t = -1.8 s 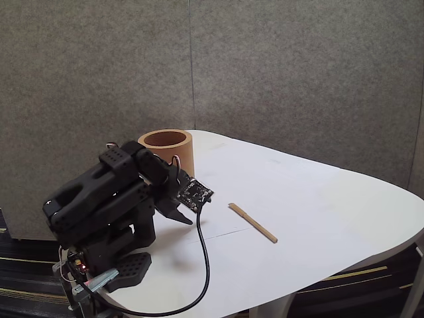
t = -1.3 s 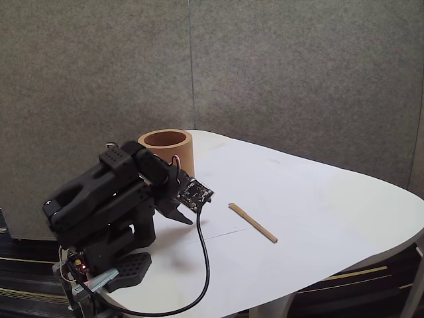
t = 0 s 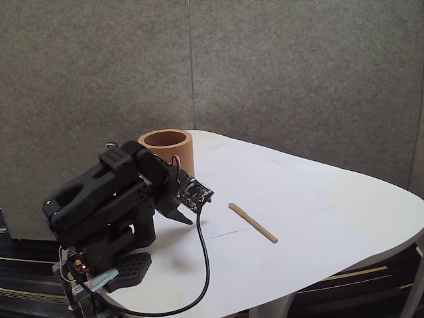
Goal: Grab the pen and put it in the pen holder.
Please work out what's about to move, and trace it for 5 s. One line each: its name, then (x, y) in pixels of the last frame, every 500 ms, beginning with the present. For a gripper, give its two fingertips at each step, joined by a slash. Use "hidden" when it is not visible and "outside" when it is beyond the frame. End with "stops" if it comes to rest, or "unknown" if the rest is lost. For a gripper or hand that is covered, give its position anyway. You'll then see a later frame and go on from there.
gripper: (188, 228)/(205, 230) (188, 228)/(205, 230) (188, 228)/(205, 230) (188, 228)/(205, 230) (188, 228)/(205, 230) (196, 214)/(212, 215) (211, 148)/(227, 146) (246, 154)/(262, 156) (240, 211)/(254, 219) (240, 224)/(253, 232) (249, 219)/(264, 226)

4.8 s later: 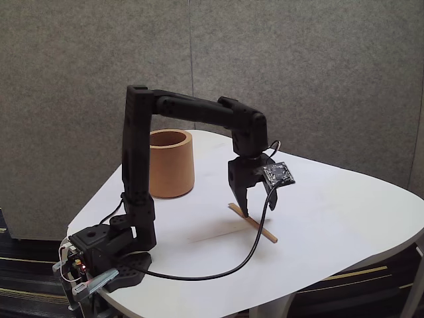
tan pen: (253, 223) (253, 223) (253, 223) (253, 223) (253, 223) (252, 224) (246, 198) (236, 153) (226, 108) (206, 79) (186, 74)
gripper: (249, 219)/(264, 226) (248, 219)/(265, 225) (235, 228)/(252, 234) (243, 226)/(259, 232) (242, 227)/(259, 232) (250, 225)/(250, 226) (244, 227)/(244, 227) (250, 180)/(250, 180) (228, 115)/(228, 115) (204, 87)/(204, 87) (190, 83)/(190, 83)

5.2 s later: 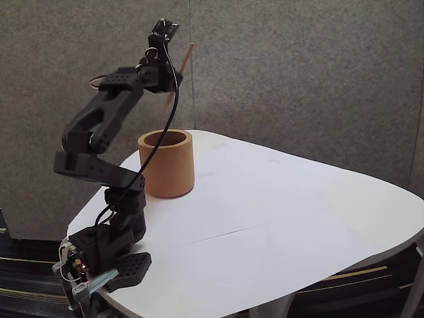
tan pen: (180, 76) (168, 95) (166, 110) (165, 125) (165, 137) (167, 143) (169, 149) stops
gripper: (180, 83)/(180, 83) (168, 99)/(168, 99) (162, 110)/(162, 110) (164, 135)/(164, 135) (163, 141)/(163, 140) (164, 141)/(167, 127) (165, 99)/(168, 84) (216, 96)/(224, 84) (197, 165)/(212, 163) (196, 209)/(210, 210) (192, 226)/(206, 228)

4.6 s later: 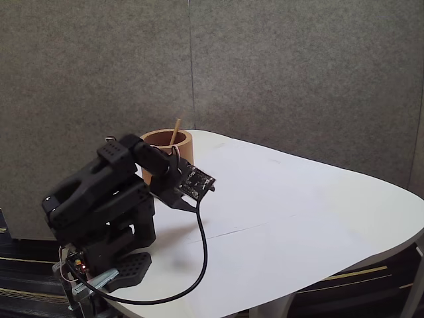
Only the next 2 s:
gripper: (196, 215)/(210, 216) (193, 226)/(207, 228) stops

